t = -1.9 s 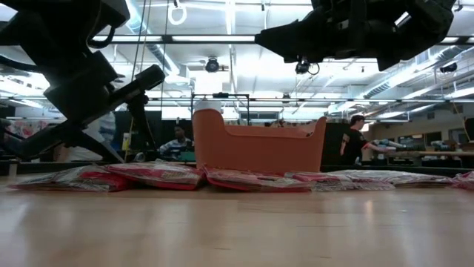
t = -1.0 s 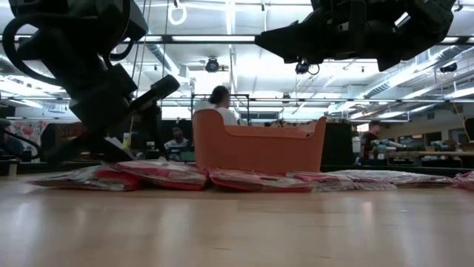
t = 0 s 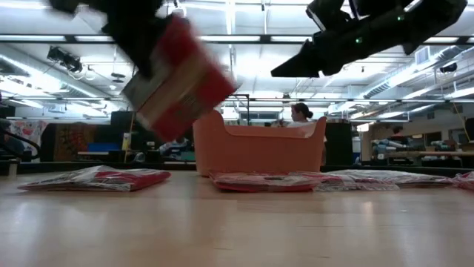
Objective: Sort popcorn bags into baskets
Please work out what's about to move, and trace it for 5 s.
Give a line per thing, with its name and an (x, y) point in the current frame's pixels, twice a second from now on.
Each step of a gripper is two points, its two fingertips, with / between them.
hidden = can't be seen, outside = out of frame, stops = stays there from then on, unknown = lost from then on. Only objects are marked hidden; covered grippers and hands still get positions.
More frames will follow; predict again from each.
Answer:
red popcorn bag in clear wrap: (180, 80) (246, 57) (247, 103) hidden hidden hidden hidden hidden hidden hidden hidden
robot's left gripper: (155, 81)/(153, 81) (239, 45)/(240, 44) (237, 113)/(238, 113) (234, 113)/(239, 115) (241, 83)/(229, 82) (143, 145)/(119, 147) (129, 150)/(104, 151) (111, 146)/(79, 151) (130, 150)/(92, 152) (129, 165)/(90, 164) (113, 179)/(82, 177)
robot's right gripper: (272, 74)/(273, 73) (303, 71)/(308, 68) (321, 74)/(327, 70) (316, 76)/(323, 72) (315, 77)/(320, 73) (309, 76)/(314, 73) (307, 77)/(312, 74) stops

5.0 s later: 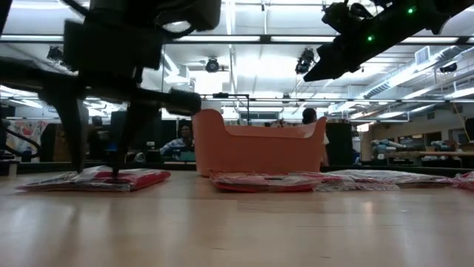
red popcorn bag in clear wrap: (95, 179) (98, 178) (102, 178) stops
robot's left gripper: (113, 179)/(82, 177) (92, 189)/(80, 188) (128, 164)/(128, 164) (125, 151)/(108, 148) (102, 173)/(72, 168) (100, 174)/(82, 172) (85, 170)/(76, 168) (90, 160)/(84, 160) (116, 153)/(113, 153) (124, 154)/(128, 155) (103, 181)/(104, 183)

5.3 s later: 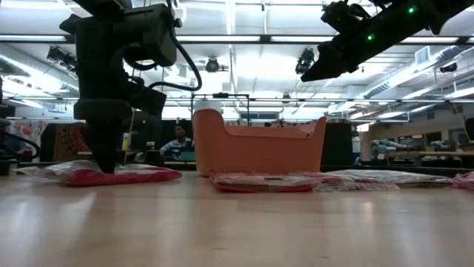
red popcorn bag in clear wrap: (104, 174) (128, 133) (209, 79) (255, 93) hidden hidden hidden hidden hidden hidden hidden
red popcorn bag in clear wrap: (262, 182) (262, 182) (262, 182) (262, 182) (262, 182) (262, 182) (261, 182) (260, 182) (256, 175) (260, 136) (258, 106)
robot's left gripper: (110, 177)/(110, 178) (120, 148)/(120, 148) (221, 68)/(221, 68) (246, 89)/(246, 90) (243, 119)/(244, 121) (258, 102)/(255, 103) (240, 147)/(222, 154) (229, 177)/(206, 186) (215, 181)/(214, 181) (248, 82)/(248, 82) (243, 99)/(243, 99)
robot's right gripper: (302, 79)/(307, 77) (302, 79)/(307, 77) (309, 82)/(314, 79) (330, 78)/(338, 73) (332, 78)/(339, 73) (330, 79)/(337, 74) (326, 80)/(334, 76) stops

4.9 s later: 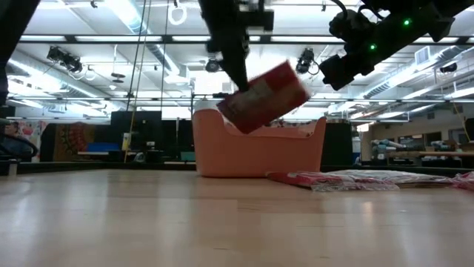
robot's left gripper: (245, 92)/(245, 92) (238, 113)/(239, 114) (237, 90)/(237, 90) (226, 72)/(227, 71) (215, 70)/(216, 70) (196, 62)/(197, 61) (171, 54)/(171, 52) (168, 59)/(168, 57) (168, 62)/(168, 59) stops
robot's right gripper: (325, 81)/(332, 77) (325, 82)/(332, 78) (320, 87)/(326, 83) (292, 84)/(295, 83) (296, 124)/(298, 124) (375, 156)/(376, 154) (447, 159)/(445, 158) outside outside outside outside

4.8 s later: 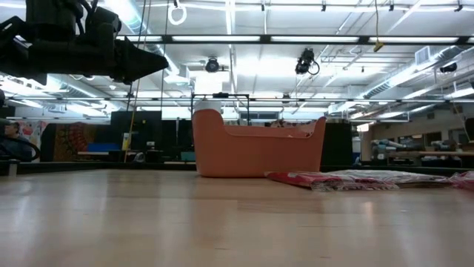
red popcorn bag in clear wrap: (467, 180) (466, 179) (413, 100) (309, 78) (261, 93) (261, 110) (261, 128) (261, 135) stops
robot's left gripper: (168, 63)/(168, 60) (168, 63)/(168, 61) (168, 63)/(168, 61) (168, 69)/(168, 66) (155, 66)/(154, 63) (142, 65)/(142, 63) (139, 74)/(140, 73) (138, 73)/(140, 71) (138, 80)/(140, 77) (139, 76)/(140, 74) (139, 76)/(140, 74)
robot's right gripper: outside outside (429, 79)/(427, 78) (309, 70)/(309, 69) (261, 92)/(261, 91) (255, 115)/(255, 113) (255, 108)/(256, 106) (295, 113)/(291, 112) (382, 146)/(377, 141) (400, 160)/(392, 152) (421, 173)/(412, 166)

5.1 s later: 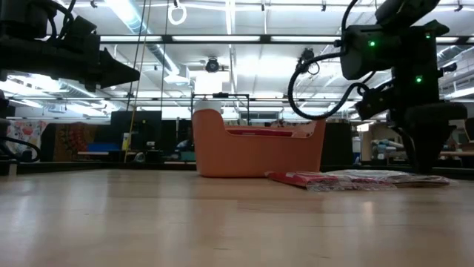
red popcorn bag in clear wrap: (388, 178) (388, 178) (388, 178) (388, 178) (388, 178) (393, 178) (418, 177) stops
robot's left gripper: (139, 76)/(140, 74) (139, 76)/(140, 74) (139, 77)/(140, 74) (138, 78)/(140, 75) (138, 78)/(140, 75) (139, 68)/(141, 66) (139, 54)/(141, 53) stops
robot's right gripper: (423, 174)/(415, 168) (416, 166)/(415, 165) (385, 166)/(385, 166) (369, 171)/(367, 167) (367, 170)/(366, 168) (375, 173)/(372, 170) (439, 181)/(425, 170) (427, 162)/(419, 152) (438, 164)/(433, 157) (423, 173)/(425, 167) (392, 162)/(393, 156)

